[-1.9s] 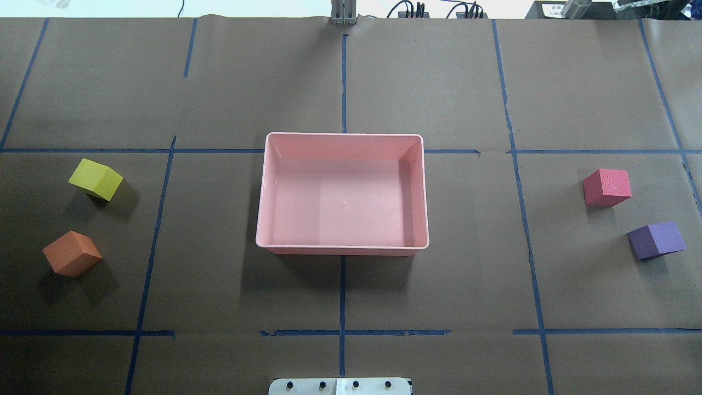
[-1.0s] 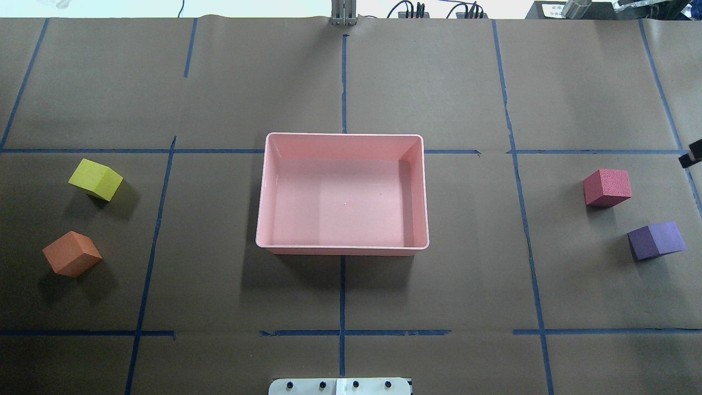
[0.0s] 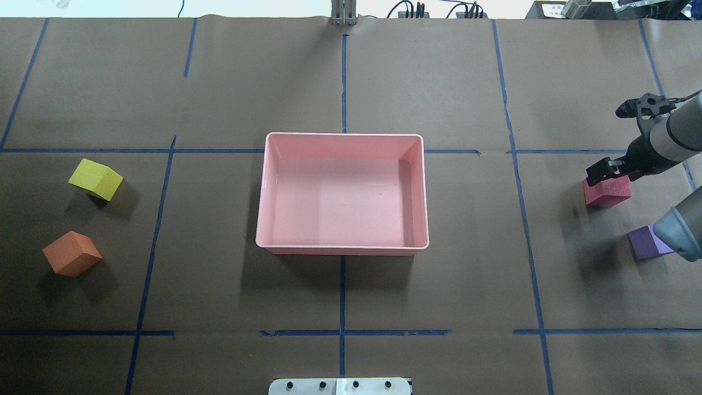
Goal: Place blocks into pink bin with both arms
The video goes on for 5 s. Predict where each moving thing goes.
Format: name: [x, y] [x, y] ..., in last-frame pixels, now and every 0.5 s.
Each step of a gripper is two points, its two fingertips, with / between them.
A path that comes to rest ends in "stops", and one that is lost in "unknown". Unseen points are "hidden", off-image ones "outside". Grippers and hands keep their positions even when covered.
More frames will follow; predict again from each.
red block: [607, 188] [603, 189] [580, 178] [516, 152] [457, 168] [399, 183] [352, 195] stops
yellow block: [95, 179] [95, 179] [95, 179] [95, 179] [95, 179] [95, 179] [95, 179] [95, 179] [95, 179] [95, 179] [108, 169]
robot's left gripper: outside outside outside outside outside outside outside outside/[27, 171] [56, 161]/[91, 172] [76, 170]/[111, 181] [79, 178]/[113, 189]
robot's right gripper: [589, 182]/[628, 178] [585, 194]/[619, 188] [570, 183]/[595, 179] [488, 149]/[516, 148] [377, 168]/[408, 172] [343, 181]/[389, 187] [384, 150]/[430, 152] [481, 127]/[525, 120] [565, 128]/[606, 116] [577, 133]/[618, 121] [580, 136]/[621, 124]

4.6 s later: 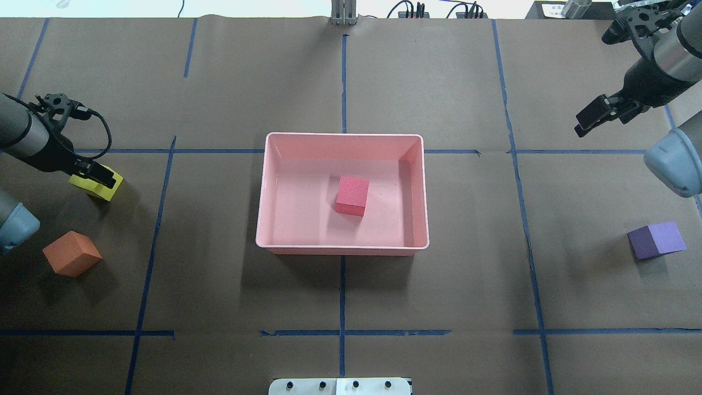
yellow block: [95, 179] [112, 166] [129, 153] [145, 142] [245, 150] [284, 180] [289, 198] stops
purple block: [656, 240] [656, 240] [656, 240] [656, 240] [656, 240] [656, 240] [656, 240] [656, 240] [656, 240] [638, 228] [599, 202]
robot's left gripper: [77, 172]/[111, 183] [82, 180]/[113, 190] [101, 174]/[122, 180] [147, 139]/[171, 143] [232, 149]/[259, 147] [268, 178]/[308, 175] [268, 183]/[312, 179] [267, 183]/[311, 180] [266, 183]/[311, 180] [265, 184]/[310, 181] [238, 188]/[282, 191]
robot's right gripper: [578, 134]/[618, 121] [581, 137]/[622, 125] [598, 137]/[638, 124] [675, 154]/outside outside outside [670, 240]/outside [654, 247]/[690, 237] [640, 246]/[674, 236] [636, 246]/[660, 238] [590, 214]/[614, 209]

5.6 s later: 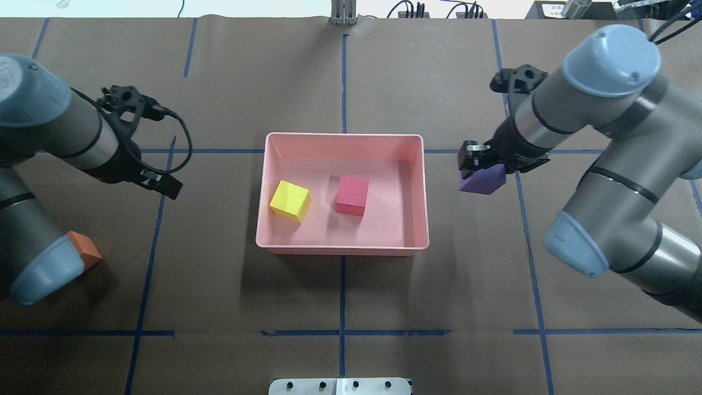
purple block: [483, 176] [414, 191] [398, 203] [381, 216] stops
orange block: [72, 253] [72, 253] [72, 253] [72, 253] [72, 253] [72, 253] [72, 253] [78, 259] [98, 249] [154, 220] [239, 195]
robot's left gripper: [131, 177]/[173, 193] [44, 186]/[85, 205] [11, 209]/[55, 223] [20, 215]/[54, 239] [31, 221]/[56, 252] [47, 233]/[69, 263] [60, 242]/[81, 271] [68, 248]/[86, 273] [86, 254]/[99, 268] [143, 205]/[162, 214] [229, 181]/[255, 184]
robot's right gripper: [464, 175]/[493, 176] [386, 190]/[416, 195] [359, 200]/[406, 206] [367, 204]/[415, 206] [372, 204]/[420, 206] [378, 203]/[426, 206] [381, 204]/[429, 206] [382, 205]/[430, 207] [390, 192]/[438, 191] [439, 164]/[485, 159] [511, 147]/[554, 136]

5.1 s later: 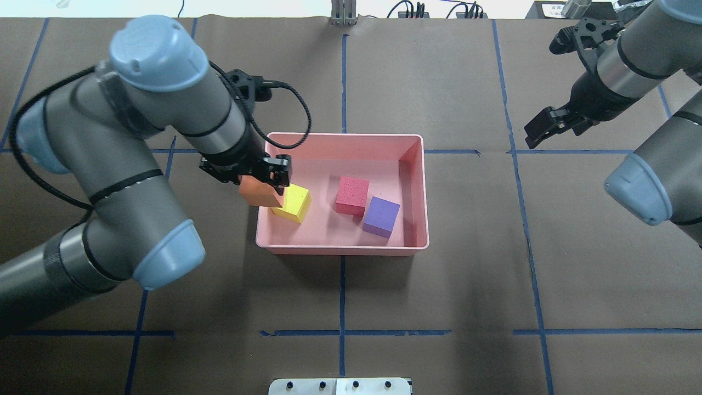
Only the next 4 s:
orange block: [261, 189] [305, 203] [318, 216] [316, 222] stops
robot's left gripper: [249, 186]/[276, 188] [303, 204]/[336, 204] [289, 206]/[336, 206] [214, 185]/[259, 193] [75, 130]/[116, 147] outside outside outside outside
robot's right gripper: [525, 145]/[568, 133] [557, 145]/[598, 132] [578, 150]/[619, 136] [664, 165]/outside outside outside stops

